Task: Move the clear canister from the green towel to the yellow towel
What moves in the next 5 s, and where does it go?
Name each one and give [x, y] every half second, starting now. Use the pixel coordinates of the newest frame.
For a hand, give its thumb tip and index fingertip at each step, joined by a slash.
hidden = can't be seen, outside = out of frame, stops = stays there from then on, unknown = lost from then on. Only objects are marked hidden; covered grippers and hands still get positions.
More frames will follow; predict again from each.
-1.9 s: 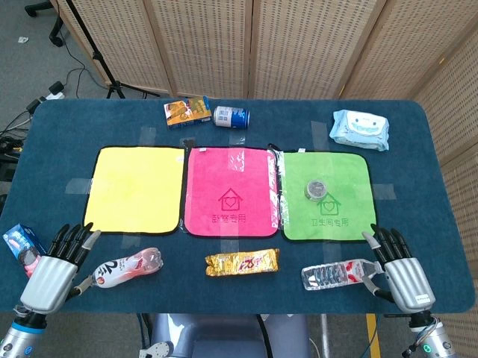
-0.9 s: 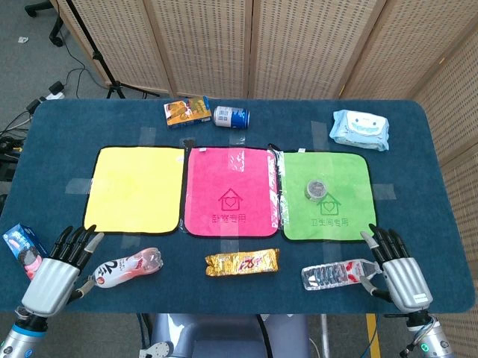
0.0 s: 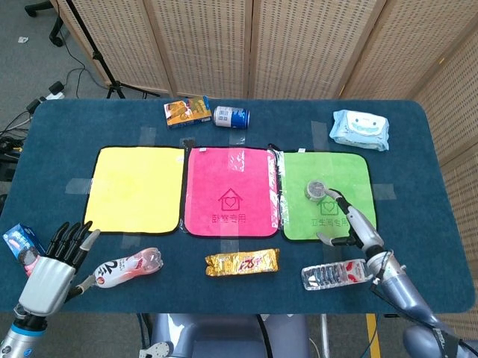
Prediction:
small clear round canister: [316, 190] [316, 190] [316, 190] [316, 190] [305, 191] [294, 192] [279, 196] [264, 201] [249, 204] [233, 209] [226, 211]
left robot hand: [93, 277]/[99, 230] [98, 278]/[105, 232] [102, 279]/[109, 234] [104, 281]/[112, 235] [110, 289]/[121, 243] [112, 291]/[125, 246] [110, 288]/[121, 242] [108, 287]/[119, 241] [110, 289]/[121, 242] stops
right robot hand: [317, 234]/[323, 189] [317, 211]/[327, 175] [320, 211]/[333, 178] [313, 217]/[325, 184] [301, 222]/[312, 188] [291, 226]/[299, 190] [278, 232]/[284, 195] [264, 237]/[267, 201] [249, 243]/[252, 207] [235, 250]/[237, 212] [240, 245]/[242, 206]

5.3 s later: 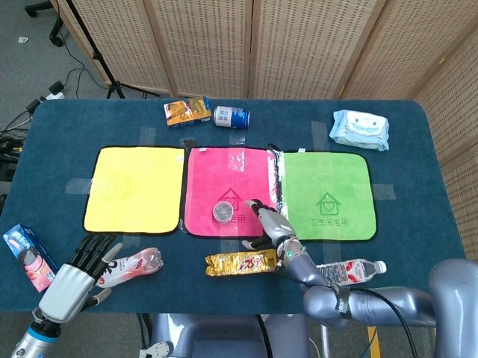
small clear round canister: [223, 212] [223, 212] [223, 212] [223, 212] [223, 212] [223, 212] [223, 212] [223, 212] [219, 210] [206, 202] [193, 194]
left robot hand: [111, 289]/[122, 244] [112, 290]/[124, 244] [113, 291]/[127, 245] [117, 289]/[135, 241] [130, 262]/[160, 221] [166, 245]/[198, 213] [200, 238]/[229, 216] [213, 236]/[239, 222] [208, 235]/[233, 224] [194, 230]/[217, 218] [180, 223]/[203, 210]
right robot hand: [243, 242]/[245, 202] [282, 243]/[282, 201] [339, 264]/[337, 219] [372, 285]/[369, 243] [374, 282]/[373, 241] [378, 278]/[380, 236] [383, 275]/[388, 231] [387, 273]/[394, 228] [387, 273]/[394, 228] [385, 273]/[390, 229] [382, 274]/[387, 231]

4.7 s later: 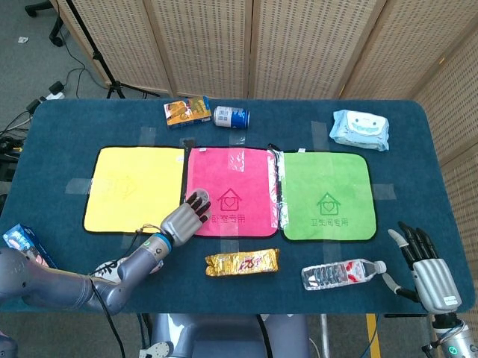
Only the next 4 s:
small clear round canister: [199, 198] [187, 191] [172, 183] [163, 178] stops
left robot hand: [187, 227]/[210, 215] [175, 221]/[197, 207] [160, 214]/[181, 197] [147, 210]/[166, 193] [135, 207]/[153, 188] [144, 213]/[164, 185] [152, 219]/[174, 181] [137, 242]/[146, 199] [102, 268]/[104, 223]

